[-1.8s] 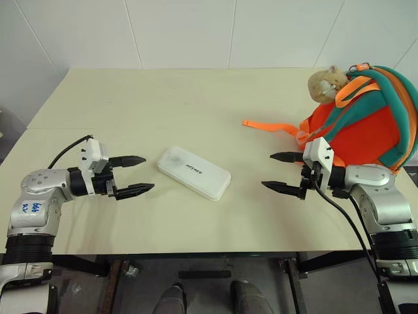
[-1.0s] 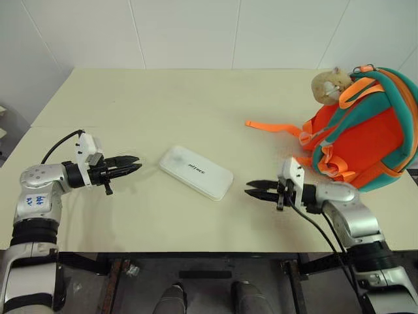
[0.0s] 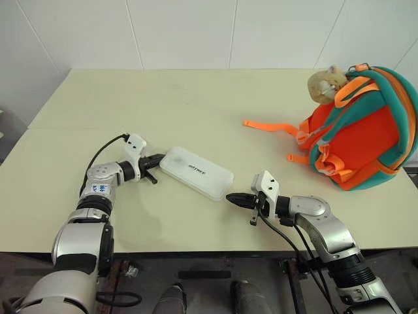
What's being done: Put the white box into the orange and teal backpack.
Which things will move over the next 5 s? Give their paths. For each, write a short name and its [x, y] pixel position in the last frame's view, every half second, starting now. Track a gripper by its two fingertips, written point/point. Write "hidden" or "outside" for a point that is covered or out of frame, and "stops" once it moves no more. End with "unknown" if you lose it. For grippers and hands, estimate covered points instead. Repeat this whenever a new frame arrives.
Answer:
white box: [197, 173] [201, 174] [207, 177] [211, 178] [212, 179] [212, 179] [214, 178] [217, 176] [220, 177] [219, 178] [213, 175]
left gripper: [164, 155]/[165, 157] [164, 167]/[166, 169] [169, 178]/[170, 180] [172, 183]/[173, 186] [164, 184]/[169, 191] [163, 183]/[172, 189] [177, 182]/[186, 178] [184, 178]/[195, 174] [196, 180]/[207, 176] [200, 184]/[209, 182] [195, 187]/[202, 185]
right gripper: [227, 195]/[225, 197] [236, 189]/[235, 191] [245, 184]/[245, 186] [250, 183]/[250, 185] [261, 179]/[256, 190] [263, 175]/[256, 195] [250, 176]/[245, 197] [251, 177]/[245, 198] [255, 174]/[247, 196] [257, 177]/[250, 200] [263, 179]/[257, 200]

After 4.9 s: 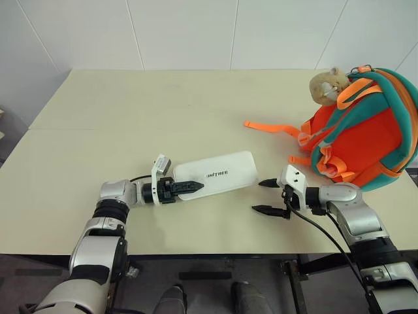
white box: [216, 175] [204, 173] [193, 170] [199, 173] [193, 169] [179, 163] [155, 155] [138, 149] [142, 143] [172, 141] [218, 147]
orange and teal backpack: [363, 128] [365, 128] [367, 128] [366, 128] [363, 126] [346, 121] [285, 131] [250, 149] [253, 150] [254, 150] [255, 154]
beige plush keychain: [327, 86] [331, 86] [334, 86] [330, 86] [328, 83] [308, 82] [240, 112] [211, 146] [210, 147] [206, 148] [204, 153]
left gripper: [197, 187]/[204, 185] [187, 186]/[194, 184] [177, 185]/[184, 183] [181, 188]/[187, 186] [177, 184]/[184, 182] [165, 180]/[171, 178] [145, 172]/[150, 170] [131, 170]/[135, 168] [132, 167]/[137, 166] [158, 159]/[161, 160] [200, 153]/[202, 158]
right gripper: [258, 184]/[251, 207] [282, 161]/[277, 172] [306, 139]/[302, 138] [315, 143]/[312, 143] [313, 124]/[309, 126] [294, 116]/[289, 118] [238, 137]/[234, 141] [230, 177]/[228, 180] [232, 180]/[230, 184] [229, 184]/[226, 187] [228, 189]/[226, 192]

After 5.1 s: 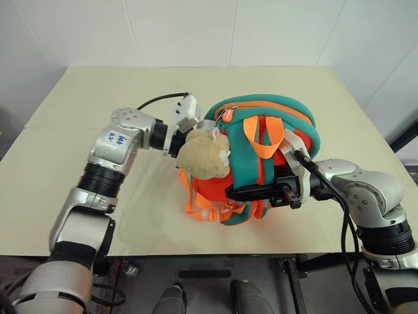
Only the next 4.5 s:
orange and teal backpack: [255, 155] [253, 156] [252, 155] [252, 152] [250, 152] [245, 154] [243, 156] [246, 157] stops
beige plush keychain: [204, 154] [203, 157] [205, 154] [206, 147] [200, 144] [166, 136] [162, 158] [167, 179] [171, 175] [177, 177]
left gripper: [212, 153]/[213, 158] [206, 143]/[200, 167] [193, 144]/[187, 177] [199, 139]/[200, 175] [203, 137]/[208, 163] [172, 131]/[175, 150] [168, 154]/[171, 169] [170, 172]/[176, 190] [161, 171]/[169, 195] [157, 167]/[166, 193]
right gripper: [227, 190]/[225, 193] [227, 190]/[225, 193] [228, 187]/[226, 190] [224, 183]/[222, 186] [221, 183]/[219, 186] [220, 186]/[217, 189] [222, 188]/[220, 191] [241, 179]/[232, 189] [277, 167]/[266, 188] [313, 159]/[300, 185]

